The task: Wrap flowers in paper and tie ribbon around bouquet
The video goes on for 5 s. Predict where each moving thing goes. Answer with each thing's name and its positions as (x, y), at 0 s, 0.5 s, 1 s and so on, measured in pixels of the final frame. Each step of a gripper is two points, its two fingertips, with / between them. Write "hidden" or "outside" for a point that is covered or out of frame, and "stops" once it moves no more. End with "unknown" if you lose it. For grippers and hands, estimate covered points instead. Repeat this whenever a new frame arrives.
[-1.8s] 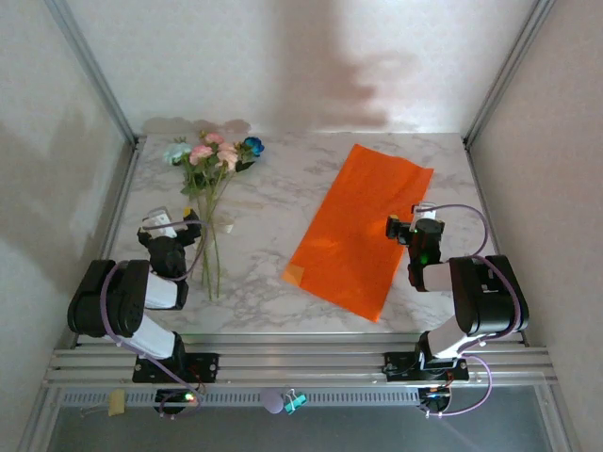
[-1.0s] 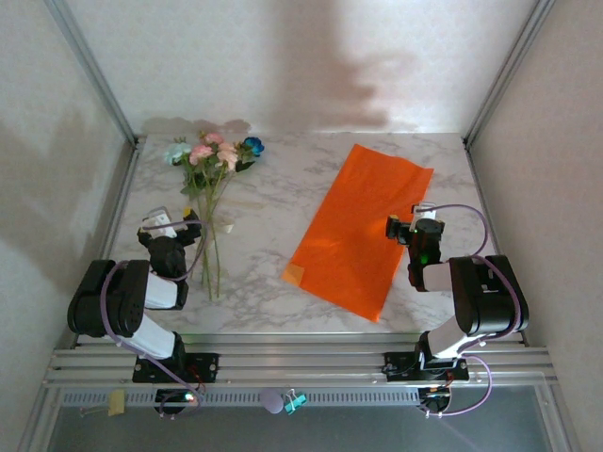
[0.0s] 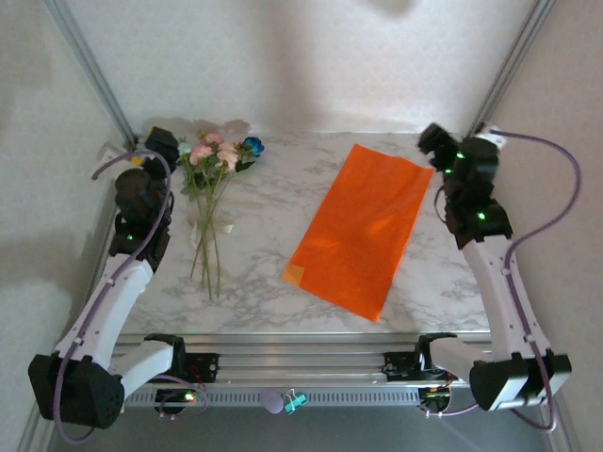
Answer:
orange wrapping paper: (358, 230) (358, 230) (358, 230) (358, 230) (358, 230) (358, 230) (360, 231) (365, 233) (361, 234) (368, 204) (359, 211)
robot's left gripper: (139, 157)/(158, 130) (261, 262)/(265, 258) (291, 260)/(291, 260) (288, 271)/(288, 271) (287, 274)/(287, 274) (287, 273)/(287, 273) (282, 272)/(282, 272) (317, 253)/(321, 248) (324, 259)/(326, 257) (294, 222)/(295, 220) (308, 217)/(311, 212)
robot's right gripper: (433, 130)/(462, 153) (298, 276)/(312, 274) (335, 242)/(347, 245) (303, 268)/(313, 268) (296, 270)/(303, 269) (308, 263)/(308, 263) (422, 273)/(423, 273) (453, 285)/(454, 285) (443, 280)/(444, 280) (410, 310)/(423, 321) (397, 224)/(416, 234)

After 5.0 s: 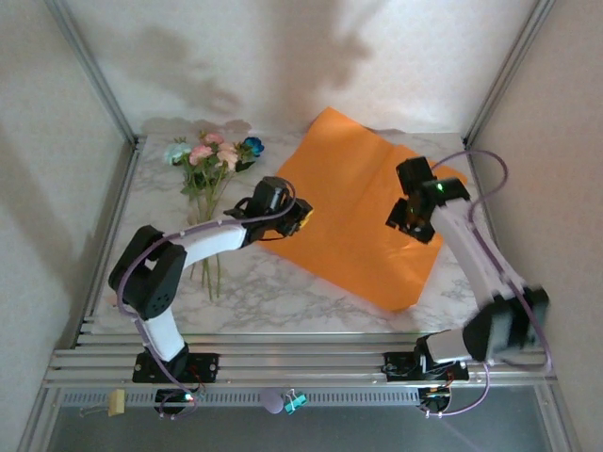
orange wrapping paper: (359, 211) (346, 222) (333, 233) (331, 237) (328, 237) (323, 237) stops
pink flower stem: (210, 195) (210, 195) (210, 195) (210, 195) (210, 195) (210, 195) (210, 195) (210, 195) (209, 195) (208, 182) (216, 168)
peach flower stem: (214, 199) (214, 199) (214, 199) (214, 199) (214, 199) (214, 199) (214, 199) (214, 199) (214, 198) (215, 191) (219, 184)
robot's left gripper: (308, 217)/(310, 212) (295, 235)/(297, 232) (264, 232)/(265, 230) (265, 224)/(270, 218) (271, 247)/(273, 245) (268, 258)/(272, 253) (219, 175)/(228, 168) (208, 206)/(216, 203) (208, 215)/(211, 215) (210, 207)/(210, 207) (213, 184)/(213, 184)
robot's right gripper: (398, 225)/(417, 235) (384, 240)/(398, 247) (365, 285)/(381, 293) (363, 256)/(380, 262) (367, 248)/(383, 254) (365, 244)/(381, 249) (349, 201)/(367, 206) (328, 223)/(346, 227) stops

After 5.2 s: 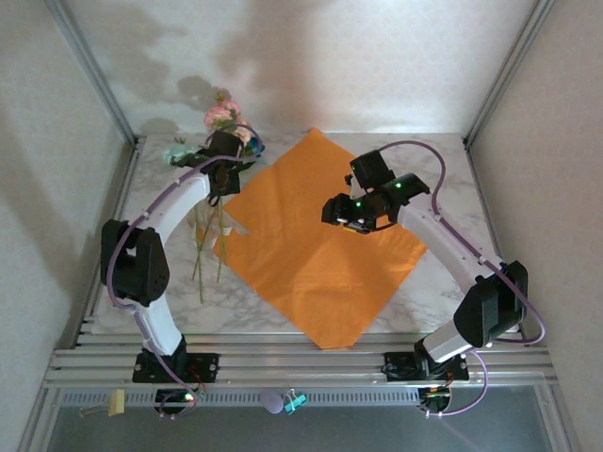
pink flower stem: (220, 165) (282, 162) (308, 162) (329, 173) (338, 181) (337, 185) (337, 186) (337, 185) (337, 179) (334, 169) (334, 184)
peach flower stem: (220, 183) (290, 192) (305, 191) (305, 190) (305, 190) (305, 190) (305, 190) (301, 189) (308, 184) (314, 184) (316, 187)
robot's left gripper: (221, 186)/(221, 186) (281, 183)/(281, 183) (310, 182)/(311, 182) (331, 196)/(331, 196) (339, 203)/(339, 203) (319, 190)/(333, 186) (293, 215)/(307, 214) (304, 211)/(305, 211) (316, 198)/(317, 198) (314, 201)/(325, 196) (237, 167)/(249, 160)
robot's right gripper: (326, 221)/(343, 226) (336, 217)/(354, 223) (356, 224)/(374, 231) (359, 226)/(377, 233) (363, 228)/(380, 235) (354, 229)/(371, 235) (331, 217)/(346, 221) (334, 215)/(334, 215) (335, 203)/(336, 203) (333, 196)/(333, 196) (323, 201)/(337, 201)

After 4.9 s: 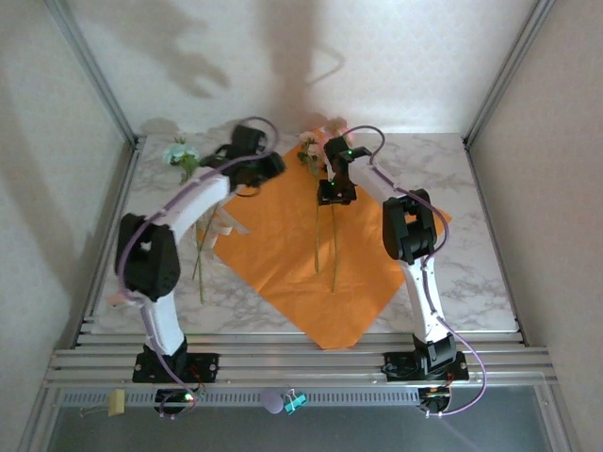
pale mint flower stem: (192, 201) (192, 200) (192, 200) (191, 199) (191, 193) (191, 187) (198, 180) (238, 173) (297, 170) (307, 183) (306, 185)
robot's left gripper: (268, 175)/(280, 168) (201, 195)/(208, 192) (195, 201)/(203, 199) (188, 192)/(196, 189) (191, 196)/(197, 194) (191, 192)/(191, 192) (191, 178)/(191, 178) (241, 164)/(241, 164) (298, 166)/(298, 166) (309, 177)/(309, 177) (274, 155)/(289, 150)
robot's right gripper: (324, 204)/(335, 204) (321, 172)/(338, 172) (305, 202)/(320, 204) (299, 204)/(314, 206) (299, 204)/(314, 206) (299, 204)/(314, 206) (298, 202)/(312, 205) (306, 211)/(320, 213) (338, 201)/(352, 206) (341, 207)/(354, 212) (340, 207)/(354, 212)

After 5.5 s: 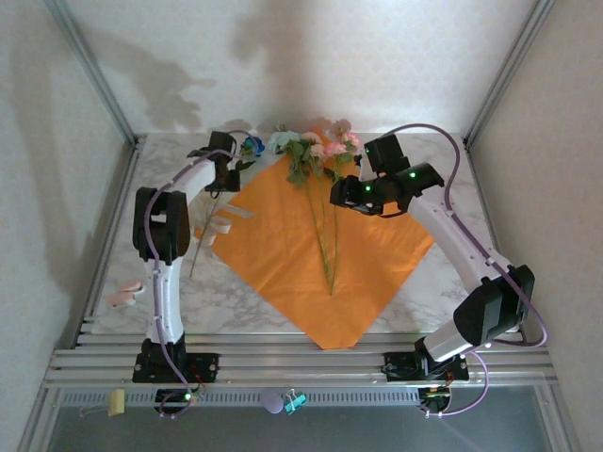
dark blue rose stem: (227, 190) (227, 190) (221, 186) (230, 156) (295, 154) (330, 169) (323, 178) (320, 179) (317, 180) (318, 180) (322, 178)
cream ribbon: (210, 218) (210, 218) (218, 225) (220, 227) (220, 227) (220, 227) (219, 227) (216, 225) (213, 224) (208, 222) (189, 216)
robot's left gripper: (218, 186)/(233, 186) (220, 189)/(231, 190) (221, 187)/(221, 187) (212, 159)/(212, 159) (330, 153)/(330, 153) (327, 171)/(330, 170) (299, 170)/(315, 162) (257, 235)/(264, 228) (239, 229)/(244, 222) (227, 230)/(231, 223) (180, 226)/(185, 219)
robot's right gripper: (333, 201)/(347, 205) (326, 195)/(339, 201) (325, 194)/(338, 200) (325, 194)/(338, 201) (356, 183)/(368, 191) (362, 194)/(374, 202) (358, 197)/(372, 204) (295, 233)/(309, 235) (258, 248)/(268, 249) (269, 254)/(277, 256) (284, 255)/(292, 257)

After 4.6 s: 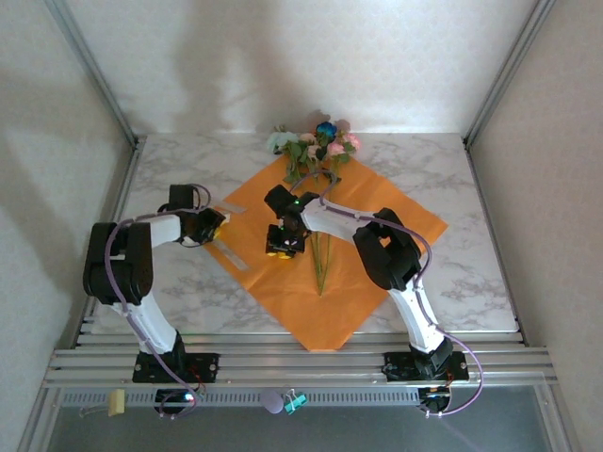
orange wrapping paper: (319, 239) (327, 237) (327, 237) (327, 237) (325, 238) (335, 237) (331, 237) (325, 238) (323, 239) (323, 238) (322, 230)
cream ribbon: (207, 222) (185, 215) stops
robot's left gripper: (218, 229)/(223, 222) (180, 225)/(185, 218) (197, 231)/(200, 224) (189, 227)/(192, 221) (197, 224)/(203, 210) (220, 226)/(224, 211) (224, 238)/(228, 224) (241, 253)/(248, 243) (301, 267)/(306, 263) (296, 276)/(301, 273) (294, 273)/(299, 271)
robot's right gripper: (273, 254)/(281, 256) (284, 255)/(293, 257) (231, 243)/(252, 237) (229, 261)/(241, 255) (231, 254)/(233, 253) (254, 226)/(257, 226) (261, 220)/(265, 222) (330, 269)/(350, 281) (358, 328)/(371, 343) (359, 325)/(359, 326) (350, 290)/(350, 291)

